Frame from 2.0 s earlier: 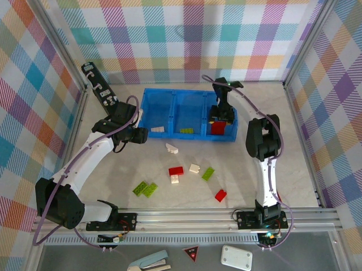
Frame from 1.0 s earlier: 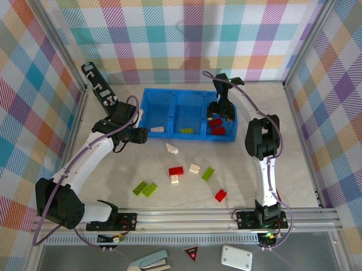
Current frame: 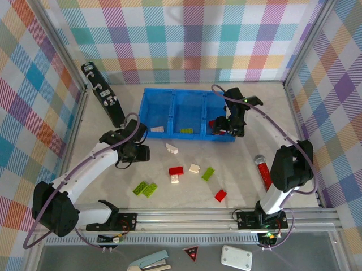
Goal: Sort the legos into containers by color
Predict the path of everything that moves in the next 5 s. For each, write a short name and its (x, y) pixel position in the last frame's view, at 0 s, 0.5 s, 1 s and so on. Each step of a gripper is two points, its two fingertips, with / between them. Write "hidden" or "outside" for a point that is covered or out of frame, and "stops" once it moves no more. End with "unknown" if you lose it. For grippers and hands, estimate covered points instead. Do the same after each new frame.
robot's left gripper: (133, 157)/(145, 156) (126, 177)/(142, 171) (127, 188)/(143, 177) (132, 192)/(147, 182) (133, 191)/(145, 183) (131, 189)/(143, 181) (129, 180)/(141, 173) (132, 169)/(145, 165) (151, 142)/(165, 141) (174, 120)/(187, 121) (184, 117)/(195, 121)
robot's right gripper: (217, 133)/(232, 135) (215, 139)/(230, 141) (212, 139)/(226, 141) (210, 140)/(223, 142) (210, 140)/(223, 141) (210, 139)/(223, 141) (212, 138)/(225, 140) (215, 139)/(229, 141) (222, 145)/(237, 148) (232, 150)/(248, 153) (237, 154)/(254, 158)

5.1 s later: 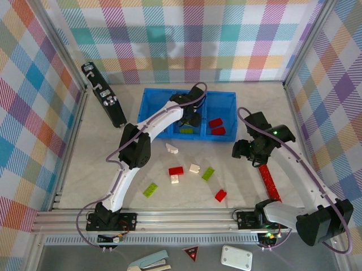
robot's left gripper: (183, 118)/(194, 122) (181, 121)/(192, 124) (182, 121)/(195, 124) (180, 110)/(194, 113) (168, 119)/(182, 122) (154, 144)/(168, 145) (160, 152)/(174, 153) (166, 146)/(182, 150) (169, 149)/(181, 153) (175, 149)/(182, 151) (174, 144)/(181, 146)
robot's right gripper: (237, 155)/(254, 158) (237, 155)/(253, 159) (236, 156)/(253, 159) (232, 153)/(247, 156) (219, 148)/(230, 151) (211, 146)/(220, 149) (217, 141)/(225, 143) (223, 133)/(231, 135) (224, 130)/(232, 133) (229, 129)/(237, 131) (232, 131)/(241, 134)

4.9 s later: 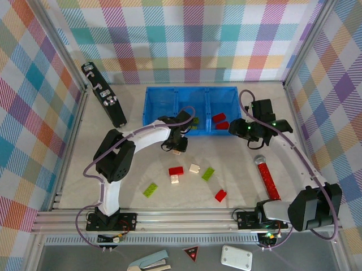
white sloped lego brick: (177, 150) (172, 138) (166, 125) (164, 119) stops
robot's left gripper: (175, 147)/(182, 148) (167, 127)/(174, 128) (159, 115)/(166, 115) (160, 116)/(167, 116) (159, 115)/(168, 115) (151, 107)/(161, 107) (136, 111)/(148, 112) (130, 115)/(147, 116) (132, 115)/(149, 116) stops
robot's right gripper: (231, 129)/(240, 132) (234, 138)/(242, 141) (235, 142)/(244, 146) (237, 148)/(246, 152) (235, 152)/(244, 156) (227, 159)/(237, 163) (219, 173)/(231, 178) (215, 188)/(229, 196) (216, 193)/(227, 201) (217, 194)/(224, 198) (221, 188)/(227, 191)

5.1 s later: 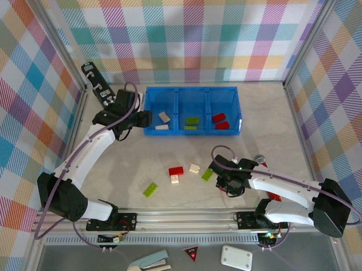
small red lego brick: (225, 187) (228, 164) (226, 134) (227, 118) (227, 112) (229, 112) (230, 112) stops
robot's left gripper: (134, 115)/(147, 116) (133, 115)/(146, 117) (130, 113)/(143, 115) (130, 114)/(143, 116) (131, 114)/(144, 117) (133, 116)/(146, 119) (134, 116)/(146, 119) (136, 117)/(149, 119) (140, 111)/(152, 112) (152, 128)/(165, 129) (158, 144)/(171, 145)
robot's right gripper: (222, 185)/(228, 188) (225, 162)/(231, 163) (224, 133)/(230, 134) (225, 116)/(230, 116) (227, 111)/(232, 111) (228, 112)/(233, 111) (228, 112)/(235, 111) (229, 106)/(239, 105) (228, 115)/(239, 115) (229, 131)/(239, 133) (227, 142)/(237, 144)

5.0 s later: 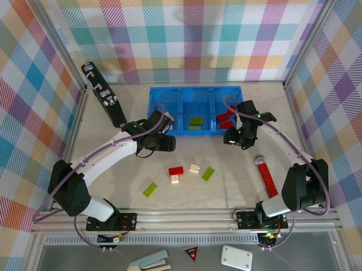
robot's left gripper: (158, 144)/(171, 145) (160, 163)/(173, 163) (168, 174)/(180, 174) (169, 181)/(180, 180) (171, 181)/(179, 180) (173, 178)/(179, 178) (174, 164)/(180, 164) (160, 140)/(166, 139) (159, 126)/(164, 126) (160, 121)/(165, 121) (158, 120)/(163, 120)
robot's right gripper: (227, 142)/(237, 144) (227, 143)/(237, 145) (227, 143)/(237, 144) (227, 144)/(237, 145) (227, 144)/(237, 146) (227, 145)/(237, 147) (228, 145)/(239, 147) (231, 145)/(241, 147) (235, 145)/(246, 147) (238, 148)/(250, 149) (239, 150)/(251, 152)

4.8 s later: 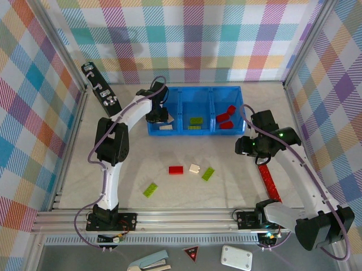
robot's left gripper: (157, 121)/(162, 121) (158, 118)/(163, 118) (158, 118)/(163, 118) (158, 118)/(165, 117) (159, 117)/(167, 116) (157, 106)/(165, 104) (141, 110)/(149, 108) (127, 125)/(135, 122) (127, 127)/(135, 125) stops
robot's right gripper: (239, 149)/(251, 151) (239, 150)/(251, 152) (238, 152)/(250, 153) (238, 152)/(250, 154) (238, 152)/(251, 154) (237, 152)/(249, 154) (233, 151)/(244, 154) (219, 151)/(230, 152) (203, 156)/(215, 155) (185, 161)/(196, 159) (170, 166)/(186, 164)

